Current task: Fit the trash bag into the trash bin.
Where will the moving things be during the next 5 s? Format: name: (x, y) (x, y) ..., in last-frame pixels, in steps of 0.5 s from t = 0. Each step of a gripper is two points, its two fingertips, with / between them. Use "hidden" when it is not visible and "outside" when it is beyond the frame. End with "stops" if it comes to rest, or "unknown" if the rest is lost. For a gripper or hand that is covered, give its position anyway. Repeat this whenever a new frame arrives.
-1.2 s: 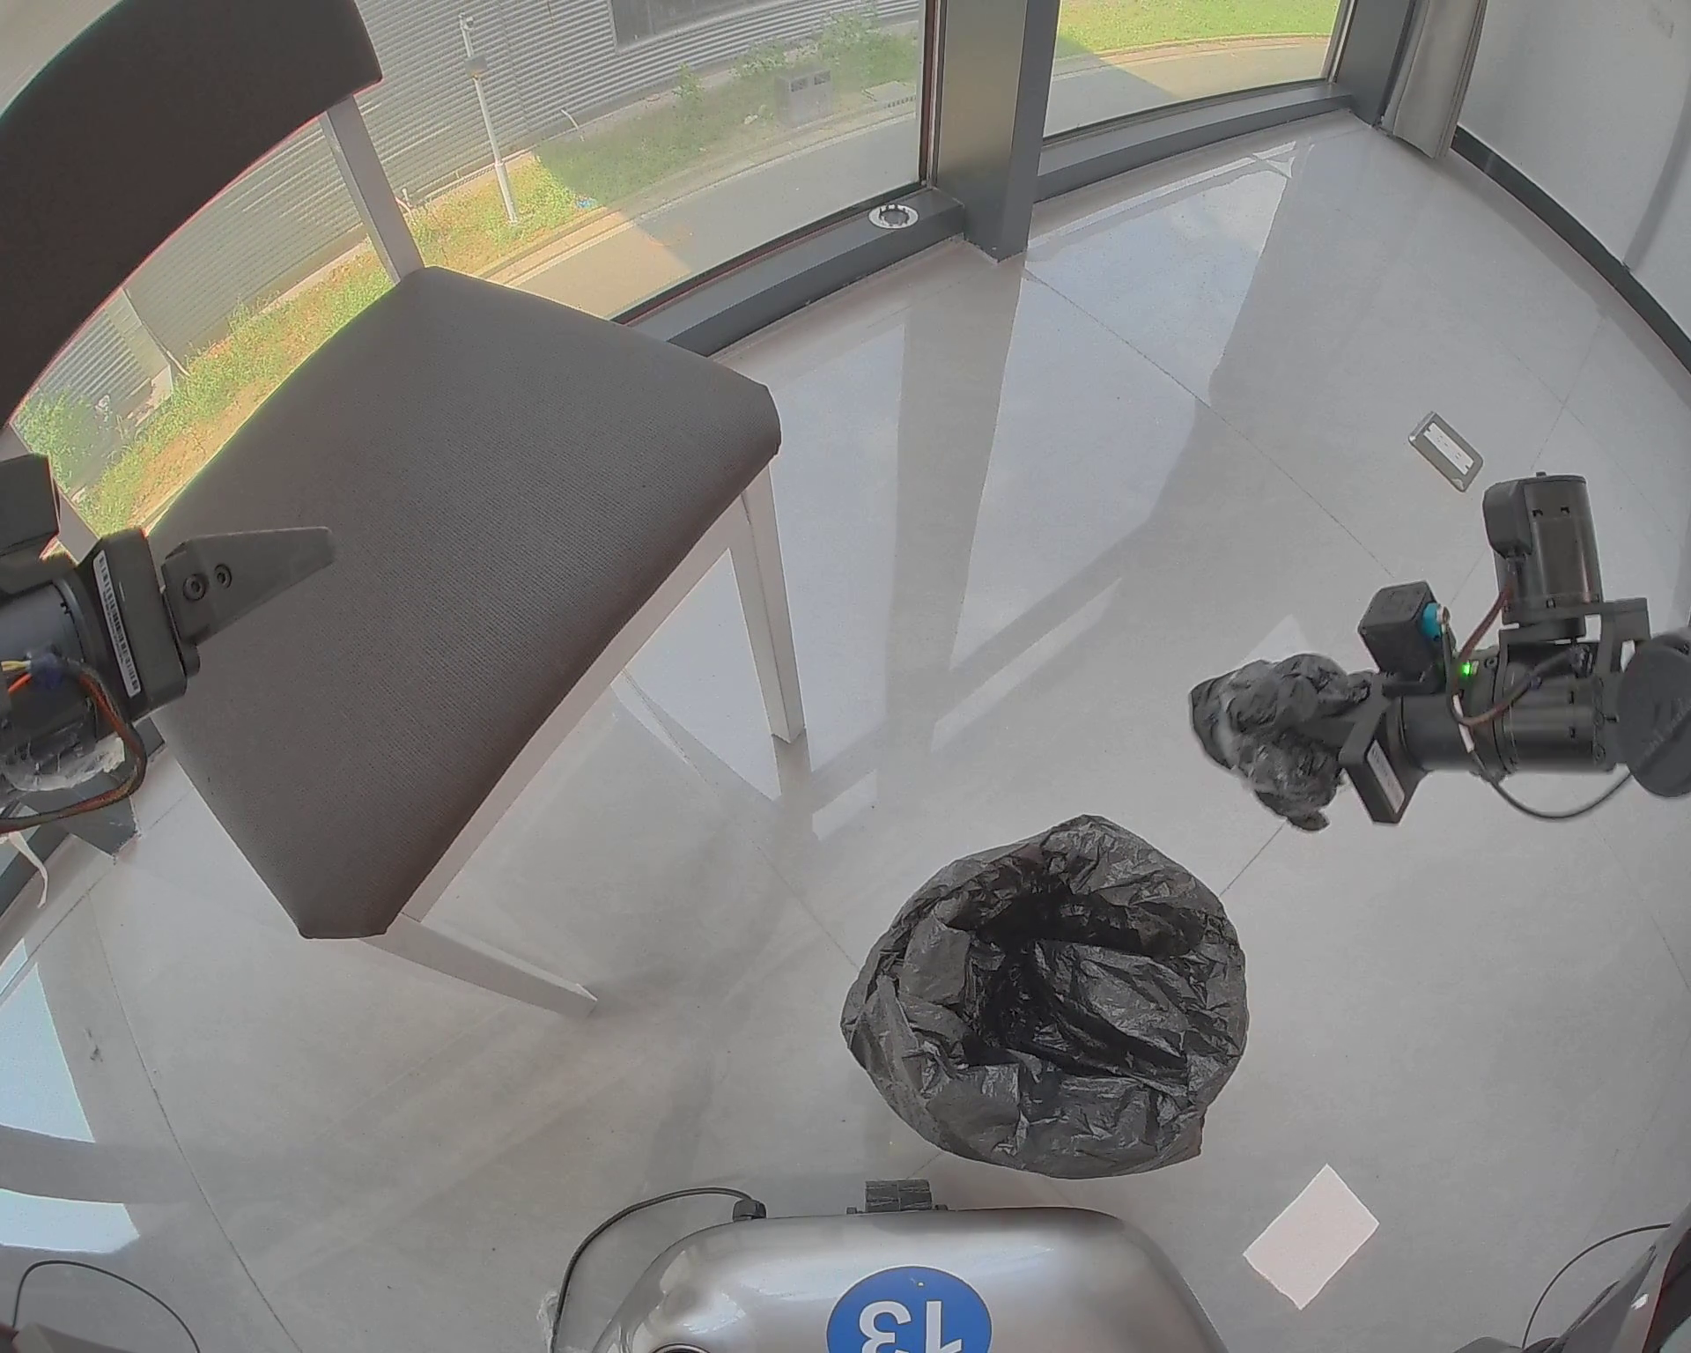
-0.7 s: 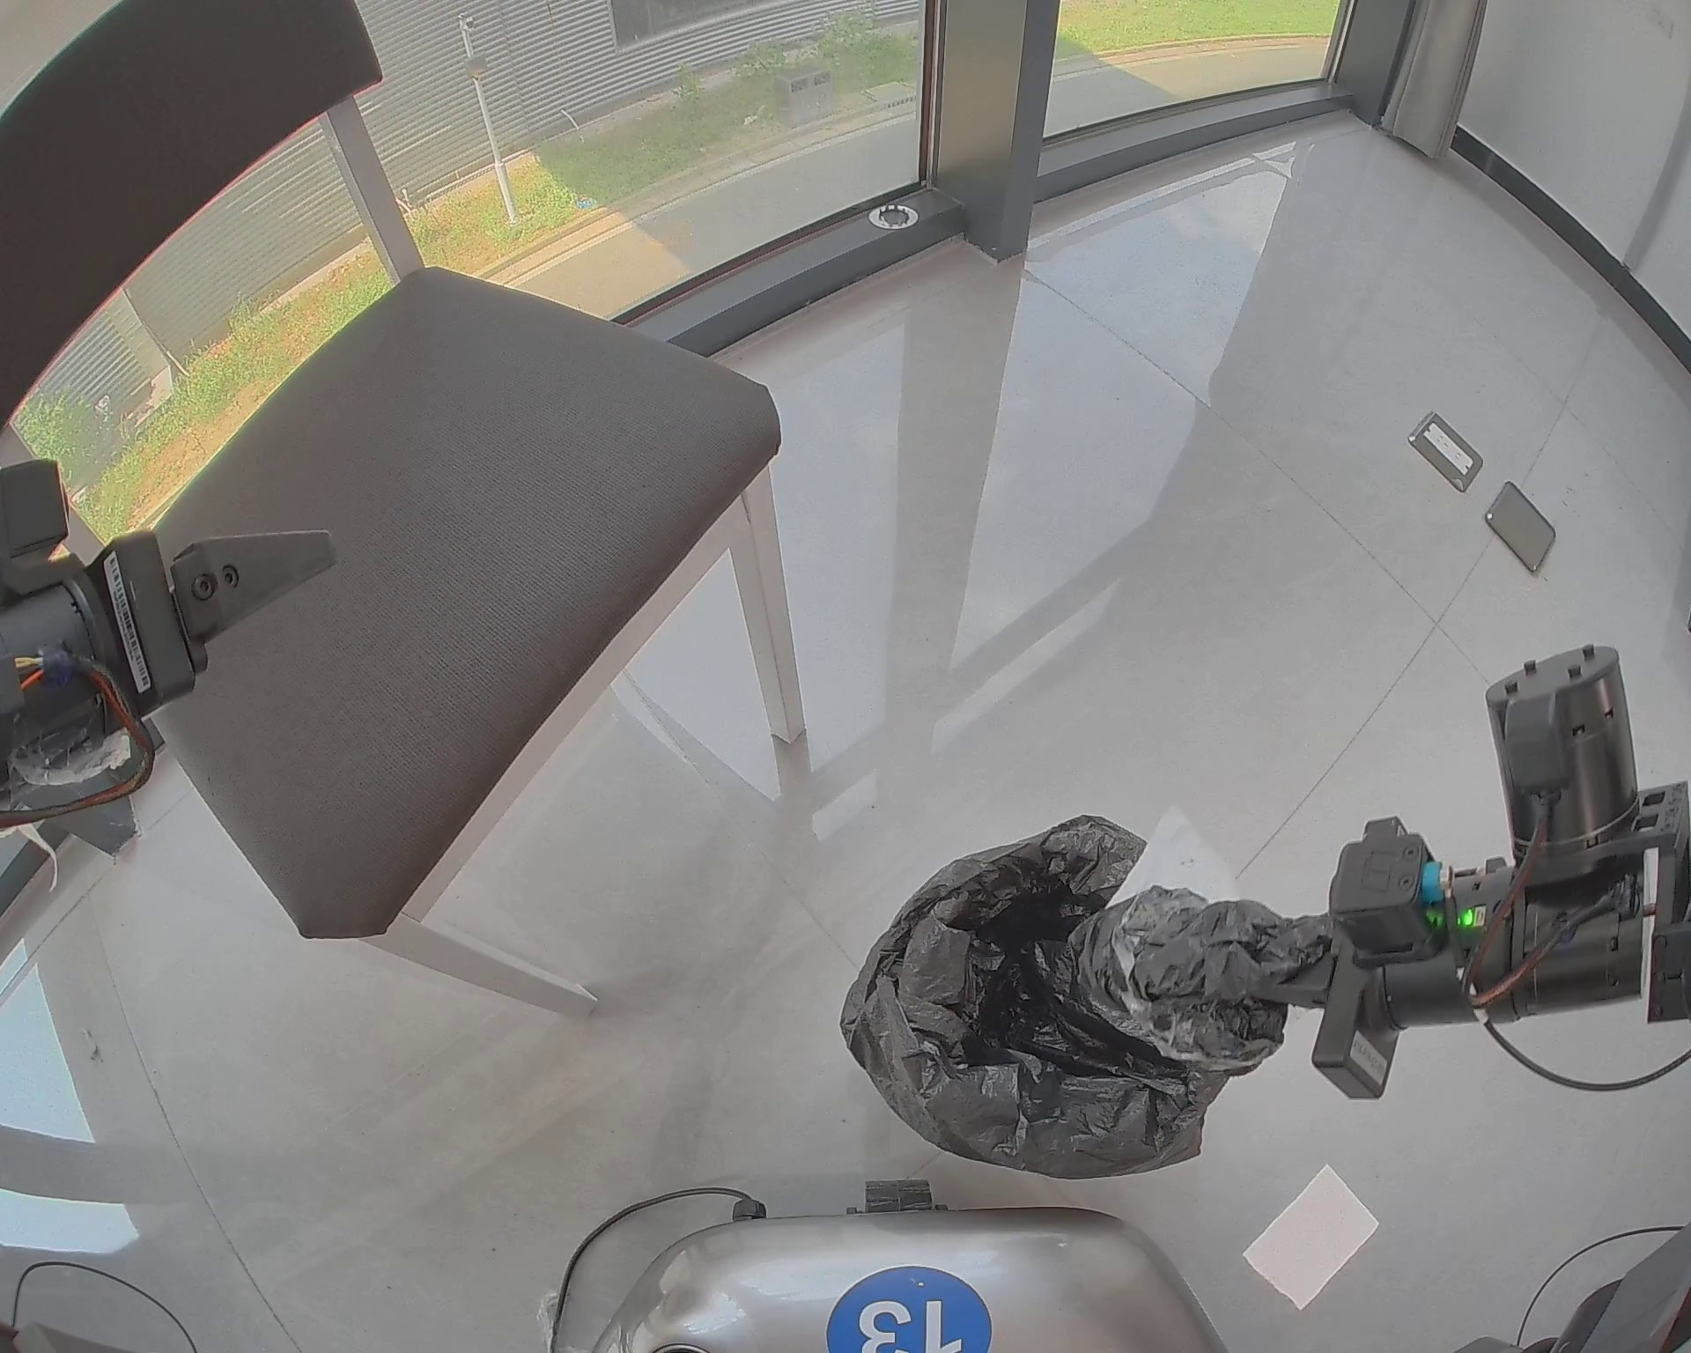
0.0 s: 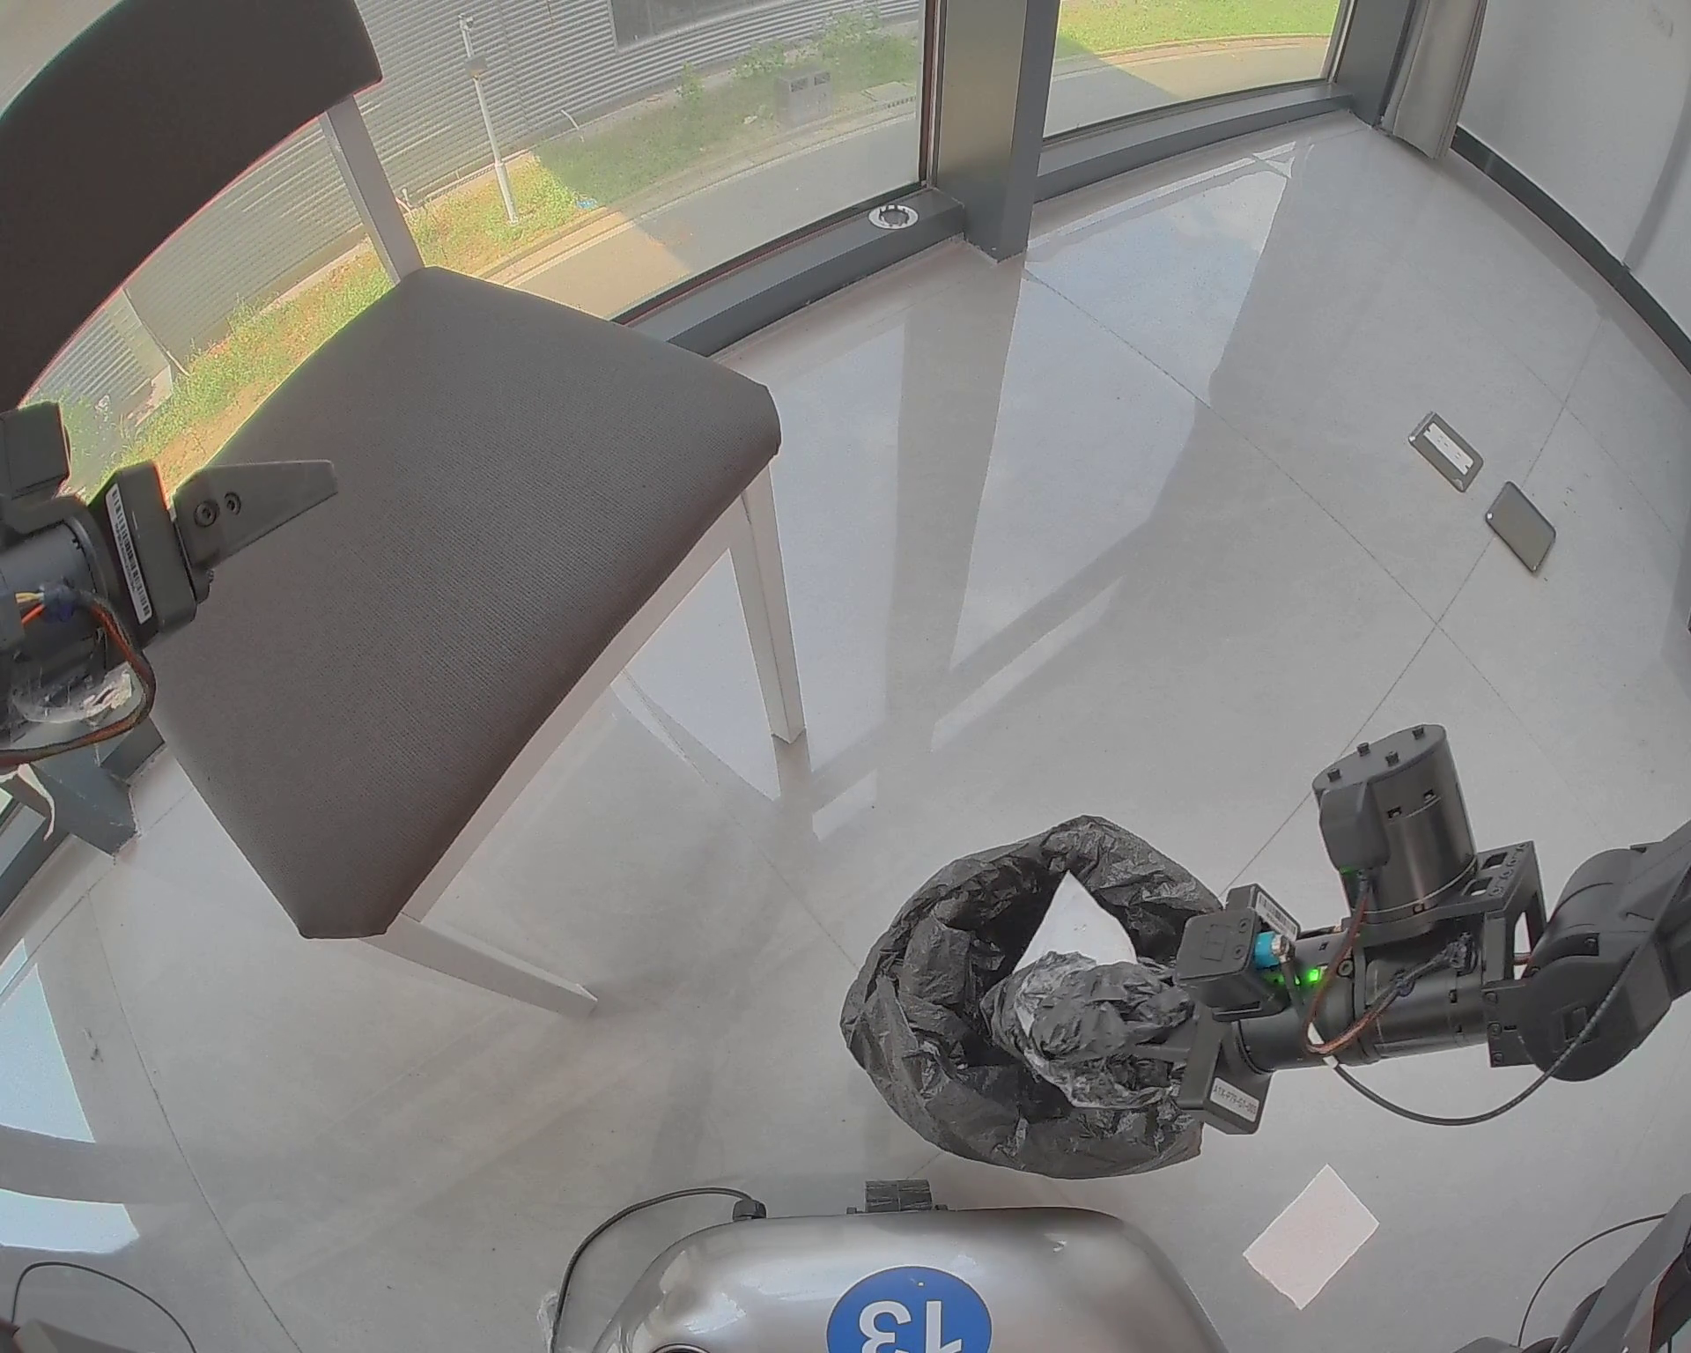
crumpled black trash bag: (1091, 1025) (1064, 1022) (1036, 1018) stops
robot's left gripper: (208, 567)/(330, 485) (199, 563)/(319, 481) (187, 636)/(317, 615) (79, 770)/(194, 803) outside/(20, 1079) outside/(35, 1174) (8, 1079)/(118, 1124) (109, 1117)/(235, 1213) (51, 1131)/(172, 1160) (35, 1114)/(145, 1137) (20, 1122)/(126, 1139)
robot's right gripper: (1107, 1033)/(1114, 1011) (1081, 1074)/(1137, 920) (1245, 807)/(1348, 688) (1600, 814)/outside outside (1637, 1122)/outside (1589, 1147)/(1678, 1077) stops

